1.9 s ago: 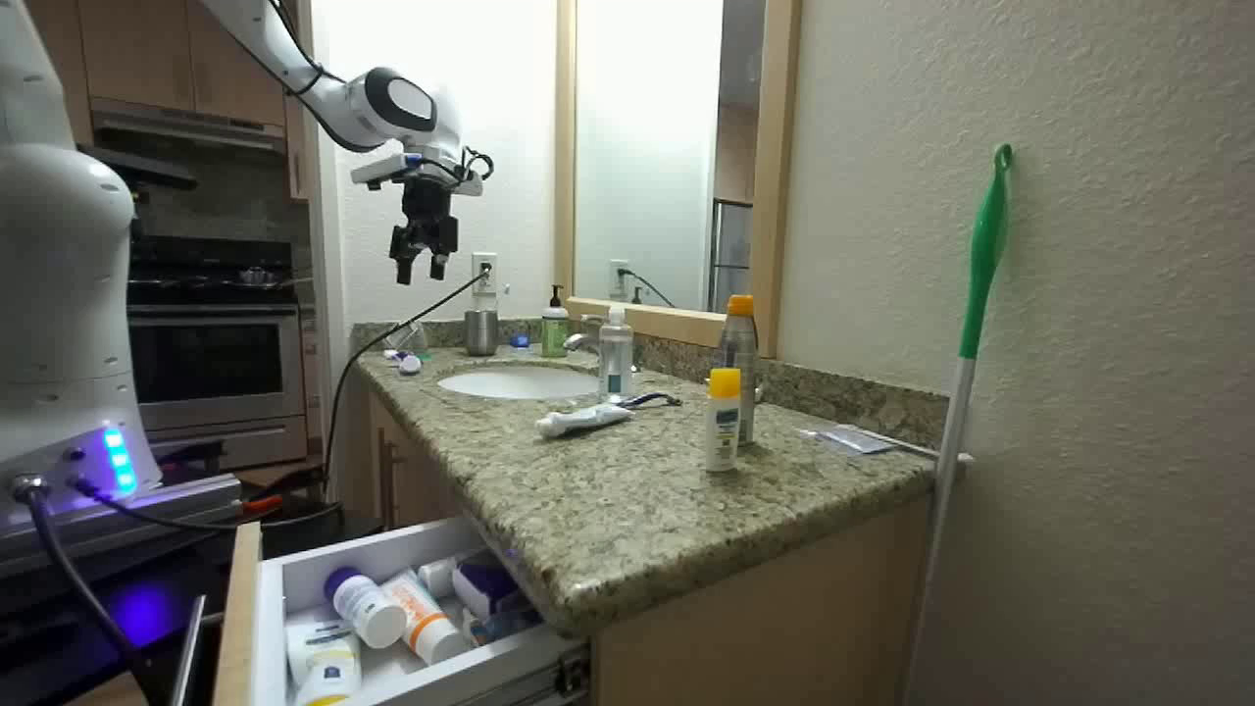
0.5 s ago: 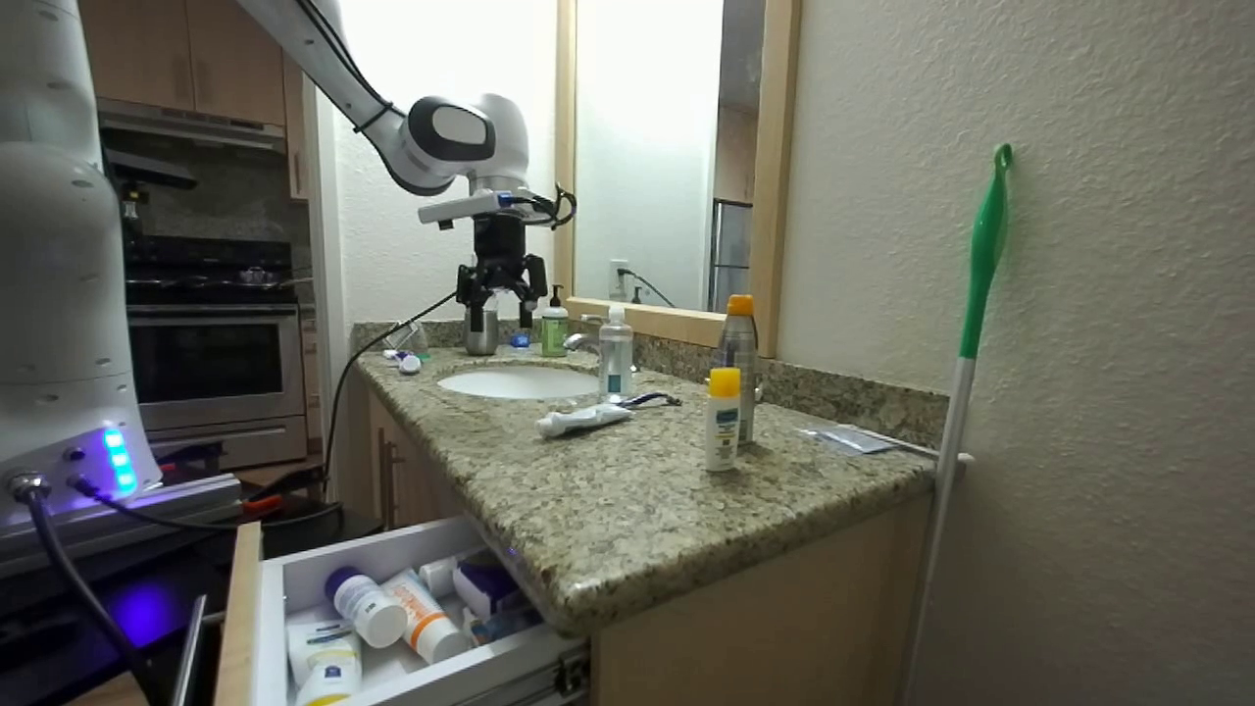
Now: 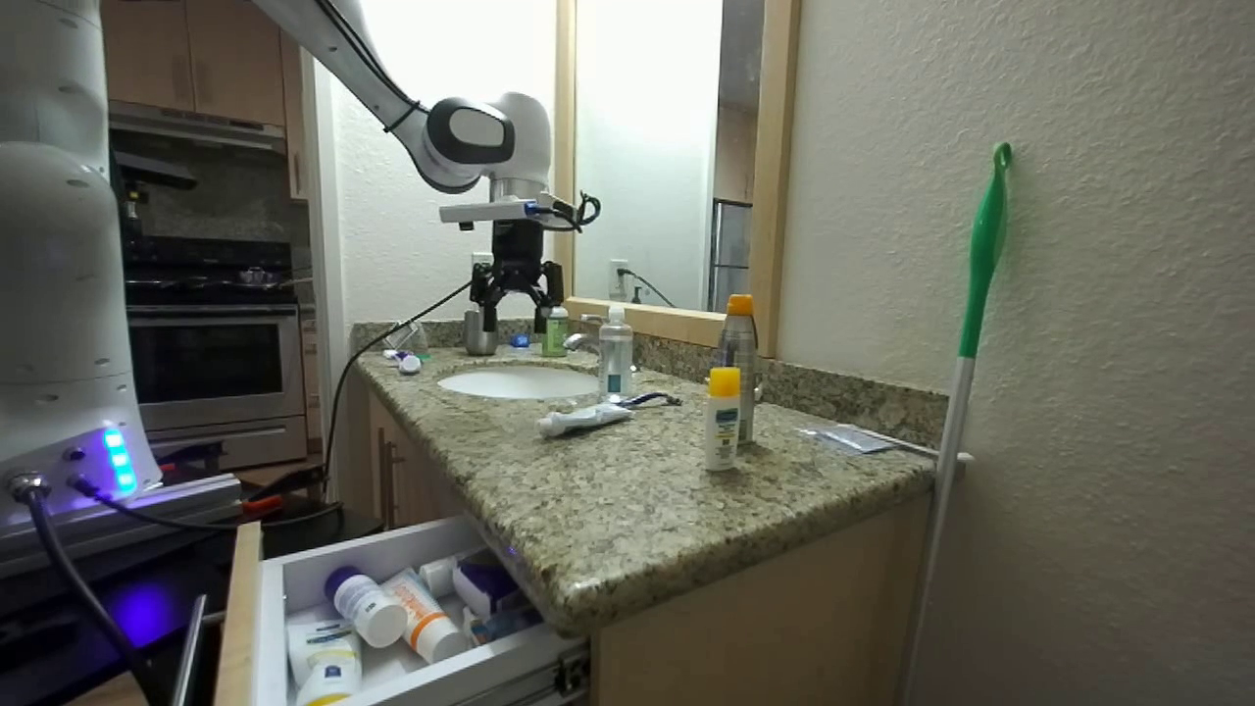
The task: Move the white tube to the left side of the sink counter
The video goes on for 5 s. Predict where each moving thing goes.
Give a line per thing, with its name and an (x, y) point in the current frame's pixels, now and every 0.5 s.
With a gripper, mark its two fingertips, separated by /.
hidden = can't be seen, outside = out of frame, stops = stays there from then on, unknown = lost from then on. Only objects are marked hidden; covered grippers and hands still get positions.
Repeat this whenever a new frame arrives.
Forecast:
white toothpaste tube: (584, 418) (584, 418) (584, 418) (584, 418) (584, 418) (584, 418) (584, 418) (589, 419) (590, 419) (590, 418) (550, 387)
gripper: (538, 334)/(490, 333) (577, 357)/(545, 361) (585, 363)/(555, 367) (573, 371)/(554, 372) (548, 422)/(538, 409) (575, 358)/(547, 357) (571, 398)/(531, 393) (620, 415)/(573, 421) (610, 423)/(569, 425) (598, 424)/(576, 424) (578, 414)/(568, 415)

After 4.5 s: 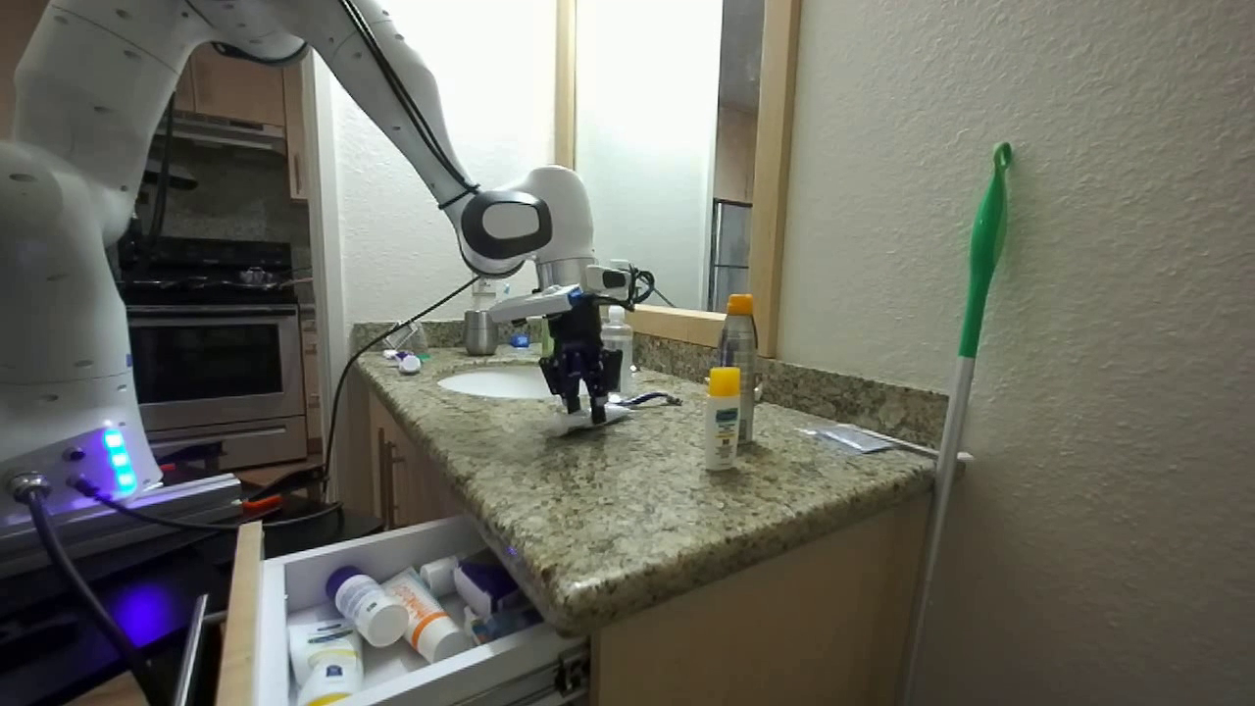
white toothpaste tube: (590, 418) (547, 385) (503, 352) (466, 324) (459, 307) (430, 286) (424, 287) (430, 292) (426, 309) (414, 332) (418, 334)
gripper: (598, 424)/(576, 424) (575, 413)/(565, 414) (514, 380)/(505, 382) (476, 325)/(467, 327) (471, 313)/(461, 316) (435, 285)/(427, 288) (431, 291)/(424, 294) (436, 294)/(430, 297) (432, 309)/(426, 312) (420, 334)/(414, 336) (422, 339)/(416, 342)

